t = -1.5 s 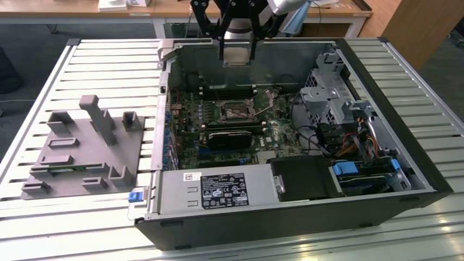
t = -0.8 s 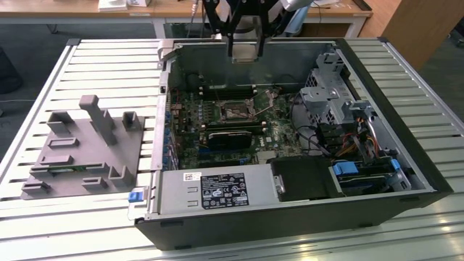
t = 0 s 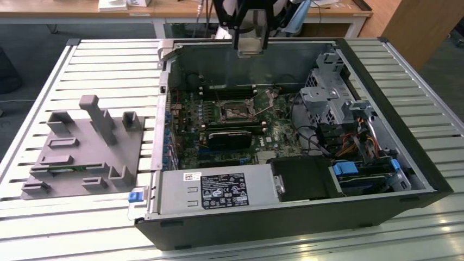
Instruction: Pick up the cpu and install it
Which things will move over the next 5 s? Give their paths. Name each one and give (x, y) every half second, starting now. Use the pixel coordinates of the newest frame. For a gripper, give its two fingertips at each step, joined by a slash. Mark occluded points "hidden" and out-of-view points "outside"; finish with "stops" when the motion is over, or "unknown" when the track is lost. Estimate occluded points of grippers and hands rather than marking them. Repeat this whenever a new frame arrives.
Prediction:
silver CPU chip: (250, 46) (256, 43) (262, 40) (264, 41) stops
gripper: (260, 55)/(237, 55) (264, 51)/(241, 51) (271, 48)/(249, 49) (275, 49)/(252, 49) (275, 50)/(252, 49) (275, 50)/(252, 48) stops

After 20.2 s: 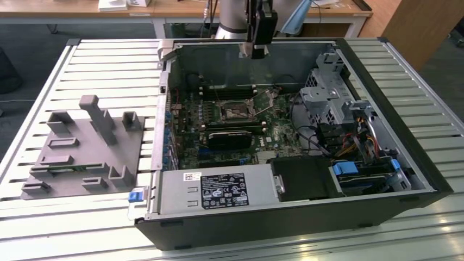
silver CPU chip: (254, 50) (254, 51) (253, 53) (253, 57) (252, 60) (251, 64) (251, 67) (250, 68) (249, 70) stops
gripper: (256, 66)/(252, 51) (256, 67)/(252, 52) (256, 70)/(252, 55) (255, 73)/(251, 58) (255, 76)/(251, 62) (254, 80)/(250, 65) (253, 83)/(250, 69) (253, 85)/(250, 71) (253, 86)/(250, 71) (253, 86)/(250, 72) (249, 87)/(246, 73)

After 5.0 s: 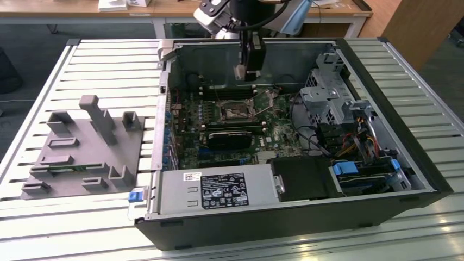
silver CPU chip: (247, 73) (246, 72) (245, 72) (244, 73) (243, 75) (242, 77) (241, 79) (241, 80) stops
gripper: (249, 87)/(246, 73) (247, 87)/(244, 72) (247, 87)/(244, 73) (246, 87)/(243, 73) (244, 89)/(241, 75) (243, 91)/(240, 77) (243, 93)/(240, 79) (243, 94)/(240, 80) (243, 95)/(240, 81) stops

